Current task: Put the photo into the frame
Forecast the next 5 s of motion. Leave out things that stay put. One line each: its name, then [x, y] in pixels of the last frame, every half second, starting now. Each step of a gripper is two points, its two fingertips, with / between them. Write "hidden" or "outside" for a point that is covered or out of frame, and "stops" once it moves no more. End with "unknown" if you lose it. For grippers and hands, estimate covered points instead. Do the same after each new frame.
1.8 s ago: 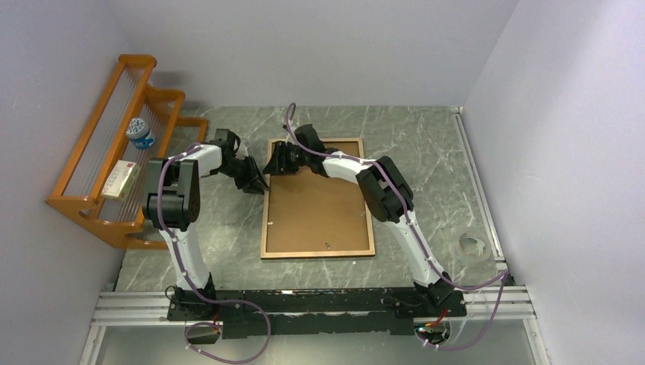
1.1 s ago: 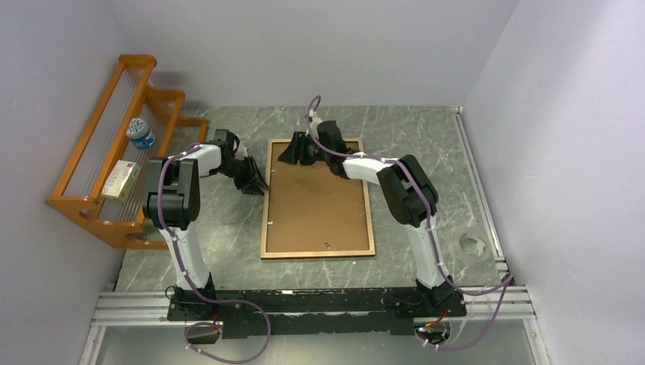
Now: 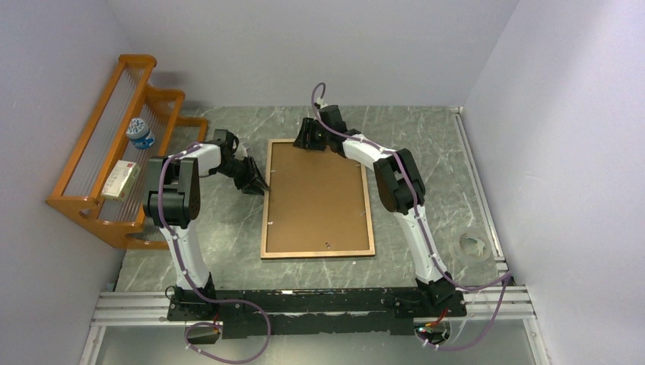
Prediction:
picture frame with landscape photo: [316, 196] [316, 196] [316, 196] [316, 196] [316, 196] [316, 196] [316, 196] [316, 196] [316, 196] [320, 195] [338, 195]
robot's left gripper: [265, 193]/[269, 190] [265, 193]/[269, 190] [264, 193]/[269, 189] [262, 188]/[270, 182] [263, 196]/[269, 191] [264, 197]/[270, 192] [265, 198]/[270, 194] [265, 198]/[270, 194] [264, 199]/[270, 194] [265, 198]/[270, 194] [281, 199]/[284, 197]
robot's right gripper: [294, 146]/[305, 147] [294, 143]/[305, 144] [297, 141]/[309, 142] [320, 139]/[336, 142] [318, 230]/[332, 227] [317, 242]/[327, 241] [315, 246]/[324, 245] [316, 249]/[325, 248] [313, 245]/[325, 243] [354, 177]/[371, 181] [371, 177]/[389, 182]

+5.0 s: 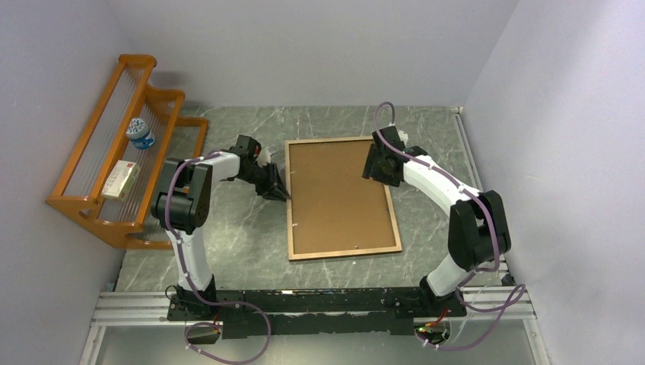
picture frame with landscape photo: [341, 196] [348, 195] [349, 195] [349, 195] [342, 191] [334, 180] [316, 168] [292, 154] [268, 141] [249, 140] [259, 146]
robot's left gripper: [287, 199]/[290, 197] [270, 191]/[277, 188] [253, 199]/[260, 193] [251, 199]/[261, 191] [255, 197]/[269, 185] [286, 198]/[295, 190] [295, 190]/[297, 188] [265, 149]/[268, 147] [238, 132]/[243, 131] [229, 125]/[235, 126] [246, 135]/[252, 138]
robot's right gripper: [368, 177]/[385, 182] [309, 185]/[327, 185] [294, 198]/[307, 196] [296, 200]/[301, 199] [293, 194]/[296, 194] [282, 175]/[286, 175] [284, 163]/[291, 165] [328, 99]/[350, 109] [326, 116]/[349, 125] [320, 113]/[339, 126] [315, 116]/[331, 133]

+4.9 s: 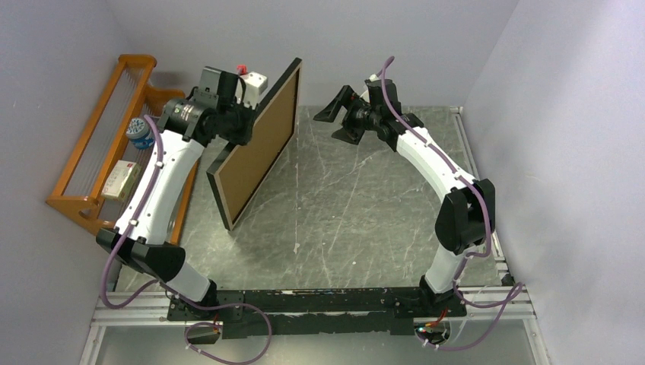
picture frame with landscape photo: [258, 145] [267, 149] [274, 151] [290, 161] [310, 173] [320, 184] [322, 189] [321, 189] [314, 183] stops
robot's left gripper: [244, 134]/[250, 136] [254, 141]/[260, 144] [267, 140]/[276, 146] [288, 145]/[303, 161] [286, 141]/[307, 151] [257, 168]/[279, 164] [254, 179]/[273, 173] [259, 181]/[275, 176] [266, 184]/[272, 182] [238, 179]/[257, 173] [214, 157]/[242, 150]
robot's right gripper: [316, 118]/[332, 134] [305, 98]/[318, 116] [282, 107]/[298, 122] [301, 129]/[314, 142] [335, 155]/[343, 165] [351, 163]/[362, 178] [364, 172]/[377, 188] [367, 169]/[378, 183] [362, 155]/[368, 162] [375, 145]/[388, 157] [419, 156]/[440, 174]

